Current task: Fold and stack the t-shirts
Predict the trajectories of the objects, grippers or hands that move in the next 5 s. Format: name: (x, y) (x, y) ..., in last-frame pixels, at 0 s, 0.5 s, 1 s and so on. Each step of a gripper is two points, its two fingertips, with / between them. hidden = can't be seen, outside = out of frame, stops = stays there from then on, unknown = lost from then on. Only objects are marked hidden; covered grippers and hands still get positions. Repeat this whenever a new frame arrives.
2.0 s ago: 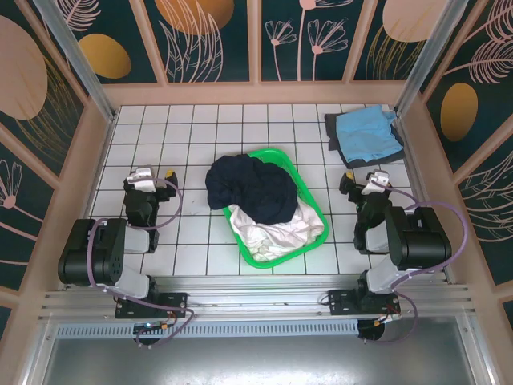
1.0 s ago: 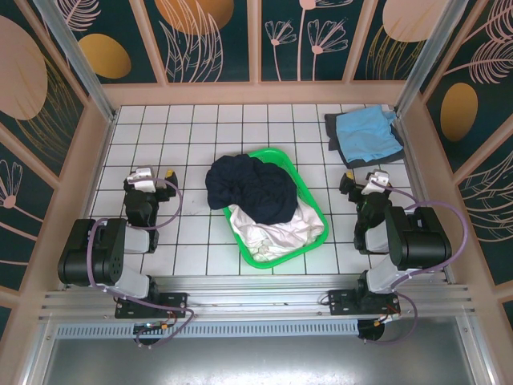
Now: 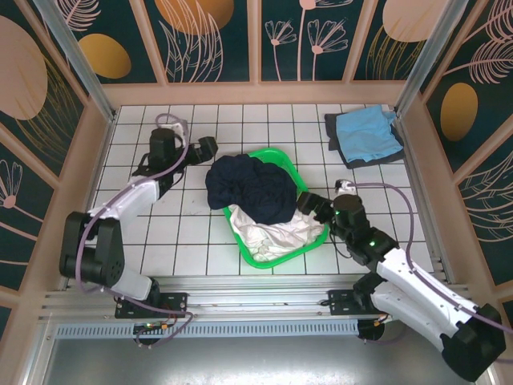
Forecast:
green plastic basket: (273, 209) (273, 210) (271, 210) (254, 203) (216, 188) (204, 183) (196, 174) (151, 156) (132, 145) (125, 141) (123, 140)
navy t-shirt: (252, 188) (253, 189) (252, 189) (237, 183) (204, 169) (187, 164) (187, 153) (151, 133) (138, 122) (126, 120) (125, 121)
white t-shirt: (275, 226) (274, 227) (273, 227) (256, 220) (217, 203) (208, 199) (195, 189) (143, 166) (124, 152) (117, 148) (116, 146)
left gripper: (212, 139)/(216, 150) (236, 147)/(237, 158) (243, 150)/(243, 162) (229, 148)/(230, 160) (201, 143)/(206, 156) (243, 156)/(245, 168) (245, 164)/(244, 176) (200, 159)/(197, 170) (177, 152)/(174, 163) (174, 133)/(171, 145) (148, 118)/(148, 130)
right gripper: (297, 205)/(303, 193) (303, 224)/(308, 212) (302, 234)/(306, 222) (278, 236)/(281, 224) (242, 221)/(245, 210) (271, 205)/(275, 192) (301, 201)/(305, 189) (307, 203)/(312, 190) (309, 201)/(314, 188) stops

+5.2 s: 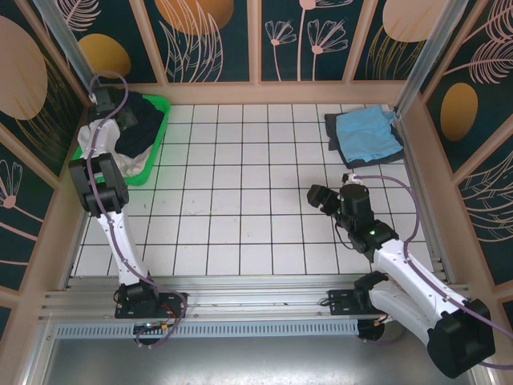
navy t-shirt: (127, 123) (129, 124) (134, 121) (138, 111) (185, 139) (233, 167) (252, 178) (254, 177) (264, 175) (279, 173) (289, 172)
left gripper: (131, 113)/(133, 125) (136, 126)/(132, 134) (130, 111)/(128, 115) (135, 75)/(136, 81) (167, 101)/(169, 110) (198, 128)/(202, 139) (232, 176)/(233, 190) (240, 189)/(239, 200) (239, 183)/(238, 193) (243, 185)/(242, 196) (261, 183)/(259, 195)
right gripper: (308, 199)/(313, 186) (309, 202)/(313, 189) (309, 203)/(313, 190) (308, 203)/(313, 190) (303, 202)/(308, 189) (298, 201)/(303, 189) (282, 203)/(285, 190) (284, 188)/(286, 179) (293, 173)/(295, 164) (294, 163)/(296, 153) (301, 173)/(304, 160)

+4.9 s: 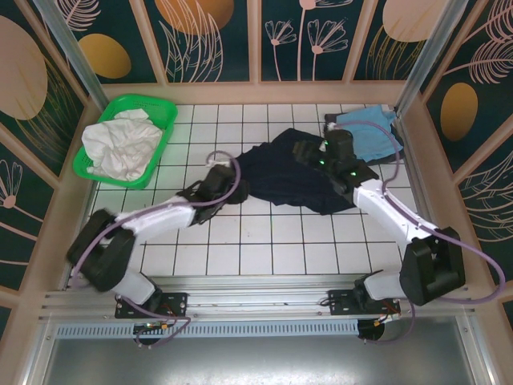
navy t-shirt: (290, 172) (279, 177) (263, 186) (252, 188) (252, 186) (255, 175) (274, 183) (254, 135) (253, 145) (262, 168) (268, 186)
left gripper: (246, 187)/(244, 198) (257, 176)/(257, 188) (240, 180)/(239, 191) (270, 220)/(264, 233) (263, 223)/(260, 228) (225, 180)/(225, 187) (168, 119)/(171, 123) (168, 79)/(170, 83) (150, 115)/(153, 120) (173, 151)/(175, 156) (190, 179)/(191, 184)
right gripper: (294, 156)/(297, 144) (275, 199)/(278, 188) (244, 211)/(246, 202) (290, 208)/(294, 196) (304, 206)/(306, 201) (316, 183)/(318, 177) (351, 123)/(354, 119) (348, 87)/(350, 82) (348, 109)/(351, 104) (320, 176)/(322, 166) (297, 222)/(297, 211)

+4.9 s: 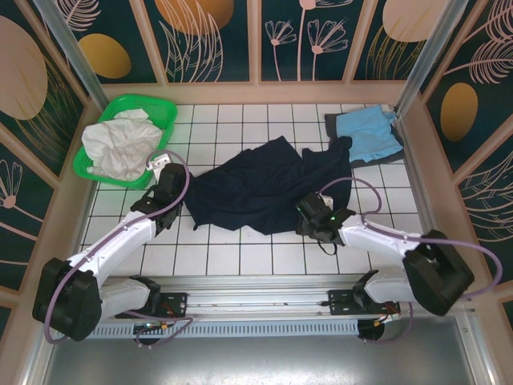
navy t-shirt: (269, 186) (263, 184) (255, 176) (259, 174) (260, 176) (260, 175) (246, 163) (251, 154) (247, 91) (252, 147) (255, 170)
left gripper: (191, 180)/(192, 184) (185, 176)/(186, 181) (179, 176)/(180, 180) (182, 178)/(183, 182) (189, 182)/(190, 187) (183, 172)/(184, 176) (138, 132)/(141, 137) (162, 89)/(164, 94) (144, 50)/(148, 55) (174, 172)/(177, 177) (191, 192)/(195, 201)
right gripper: (298, 229)/(299, 216) (287, 197)/(287, 190) (282, 166)/(281, 159) (312, 172)/(313, 166) (302, 200)/(303, 194) (299, 199)/(301, 193) (334, 146)/(337, 141) (332, 101)/(335, 96) (353, 59)/(357, 54) (339, 181)/(341, 176) (322, 201)/(326, 192)

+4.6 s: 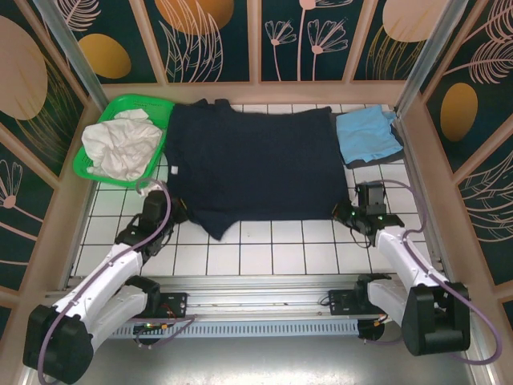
navy t-shirt: (253, 165) (255, 171) (256, 176) (252, 179) stops
left gripper: (184, 205)/(186, 209) (193, 188)/(197, 199) (200, 179)/(203, 193) (199, 195)/(195, 206) (197, 196)/(193, 207) (198, 193)/(195, 205) (198, 187)/(200, 199) (192, 194)/(197, 208) (191, 197)/(196, 211) (190, 198)/(194, 214) (189, 209)/(191, 225)
right gripper: (333, 214)/(336, 209) (320, 198)/(323, 188) (310, 184)/(315, 171) (321, 175)/(326, 162) (342, 138)/(346, 130) (346, 139)/(349, 130) (319, 168)/(323, 154) (321, 218)/(325, 209) (310, 193)/(313, 186) (319, 209)/(322, 199) (327, 220)/(331, 211)

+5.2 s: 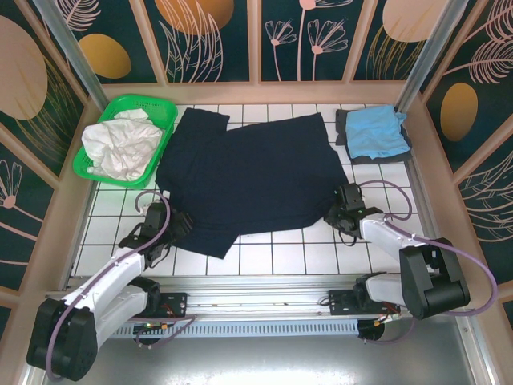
left gripper: (188, 216)/(189, 231) (187, 220)/(189, 230) (189, 225)/(191, 230) (199, 231)/(200, 237) (201, 230)/(201, 236) (202, 217)/(203, 222) (204, 204)/(205, 209) (205, 195)/(206, 201) stops
right gripper: (325, 218)/(329, 211) (326, 212)/(329, 206) (328, 207)/(331, 201) (333, 204)/(336, 199) (335, 205)/(338, 199) (336, 211)/(339, 205) (338, 217)/(340, 211) stops

